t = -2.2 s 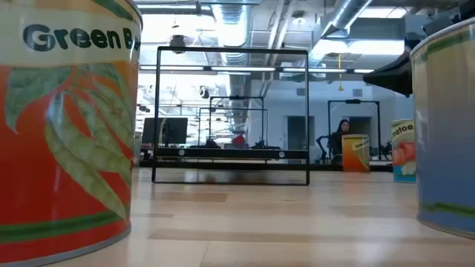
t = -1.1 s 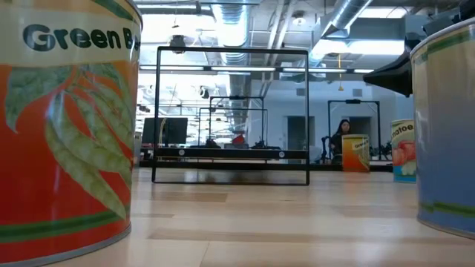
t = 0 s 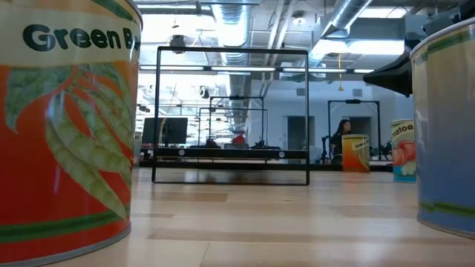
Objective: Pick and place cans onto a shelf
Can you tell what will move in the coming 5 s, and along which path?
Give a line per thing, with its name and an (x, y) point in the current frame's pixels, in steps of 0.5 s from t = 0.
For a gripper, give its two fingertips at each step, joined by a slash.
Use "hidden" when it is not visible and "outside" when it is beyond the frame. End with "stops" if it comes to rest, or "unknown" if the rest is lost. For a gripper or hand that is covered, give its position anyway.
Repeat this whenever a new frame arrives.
tomato can: (415, 151) (415, 151) (415, 151) (415, 151) (415, 151) (415, 151) (415, 151) (414, 151) (384, 129) (325, 102) (274, 109)
robot's right gripper: (365, 83)/(364, 81) (364, 71)/(364, 71) (368, 41)/(368, 42) (352, 40)/(352, 40) (350, 57)/(350, 57) (412, 76)/(411, 76) (416, 103)/(417, 104) (410, 127)/(412, 124) (405, 118)/(405, 118) (315, 61)/(315, 62) (264, 97)/(264, 97)

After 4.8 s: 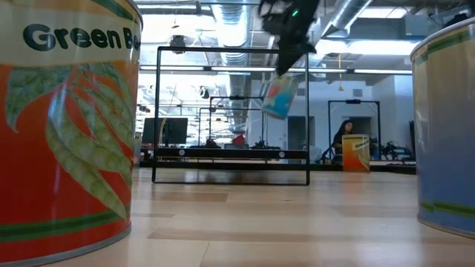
tomato can: (280, 97) (265, 128) (259, 127) (254, 127) (253, 130) (252, 132) stops
robot's right gripper: (275, 79)/(276, 79) (258, 110)/(258, 110) (253, 111)/(254, 111) (250, 109)/(250, 109) (245, 108)/(245, 108) (248, 117)/(248, 117) (248, 123)/(248, 122) (247, 121)/(248, 120) (244, 107)/(245, 105) (285, 48)/(285, 48) (296, 63)/(296, 63)

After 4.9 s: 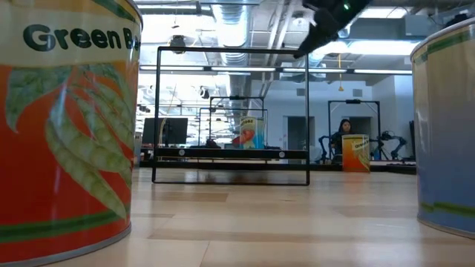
corn can: hidden hidden hidden hidden hidden hidden hidden (160, 102) (220, 113) (253, 126) (255, 129)
robot's left gripper: (125, 62)/(125, 62) (120, 45)/(120, 45) (135, 46)/(134, 46) (77, 68)/(76, 67) (61, 97)/(54, 96) (60, 109)/(54, 111) (80, 97)/(80, 97) (168, 58)/(168, 58) (222, 86)/(222, 86) (252, 104)/(252, 104) (253, 105)/(253, 105)
robot's right gripper: (293, 59)/(293, 59) (310, 63)/(310, 64) (315, 77)/(315, 77) stops

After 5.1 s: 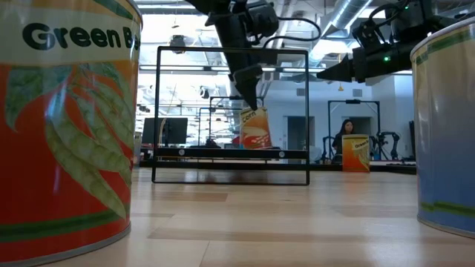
robot's left gripper: (253, 106)/(253, 106) (252, 106)/(252, 107) (250, 106)/(251, 107) (251, 76)/(251, 76) (221, 102)/(221, 102) (237, 118)/(237, 118) (239, 111)/(239, 111) (213, 88)/(213, 88) (203, 82)/(203, 82) (202, 75)/(202, 75) (200, 79)/(200, 79)
robot's right gripper: (316, 76)/(316, 76) (316, 76)/(316, 76) (316, 76)/(316, 76) (316, 78)/(317, 78) (315, 76)/(315, 77) (314, 73)/(314, 73) (314, 76)/(314, 76) (314, 77)/(314, 77) (308, 47)/(308, 48) (345, 4)/(344, 4) (394, 7)/(390, 14)

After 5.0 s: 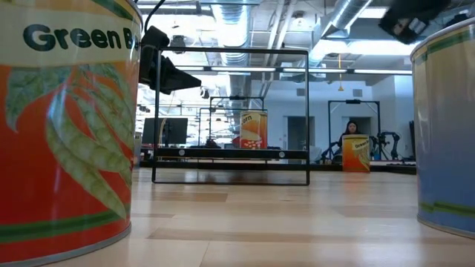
peaches can: (472, 128) (472, 128) (473, 128) (474, 117) hidden (271, 37) (267, 104) (261, 113) (261, 125) stops
robot's left gripper: (200, 79)/(200, 79) (199, 83)/(199, 83) (199, 84)/(199, 84) (199, 84)/(199, 84) (198, 87)/(198, 87) (198, 87)/(198, 87) (197, 90)/(197, 90) stops
robot's right gripper: (394, 7)/(390, 14) (462, 14)/(426, 62) (460, 64)/(435, 92) (439, 60)/(437, 62) outside (280, 39)/(280, 39) (266, 91)/(266, 91) (262, 100)/(262, 100) (268, 109)/(268, 109) (265, 108)/(266, 109) (263, 107)/(265, 108)

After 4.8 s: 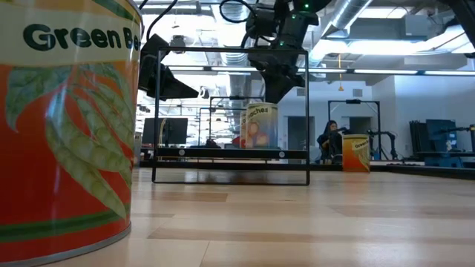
green beans can: (47, 125) (47, 125) (47, 125) (47, 125) (47, 125) (47, 125) (47, 125) (49, 125) (118, 64) (215, 15) (260, 55)
robot's left gripper: (197, 91)/(197, 91) (197, 92)/(197, 92) (196, 94)/(196, 94) (194, 93)/(194, 93) (176, 33)/(176, 33) outside outside outside outside outside (257, 33)/(257, 33)
robot's right gripper: (265, 109)/(268, 110) (280, 88)/(280, 88) (272, 90)/(272, 90) (292, 47)/(292, 47) (309, 56)/(309, 56) (309, 51)/(309, 51) (311, 48)/(311, 48) (316, 37)/(315, 37) (315, 39)/(315, 39) (314, 40)/(314, 40) (310, 56)/(310, 56)

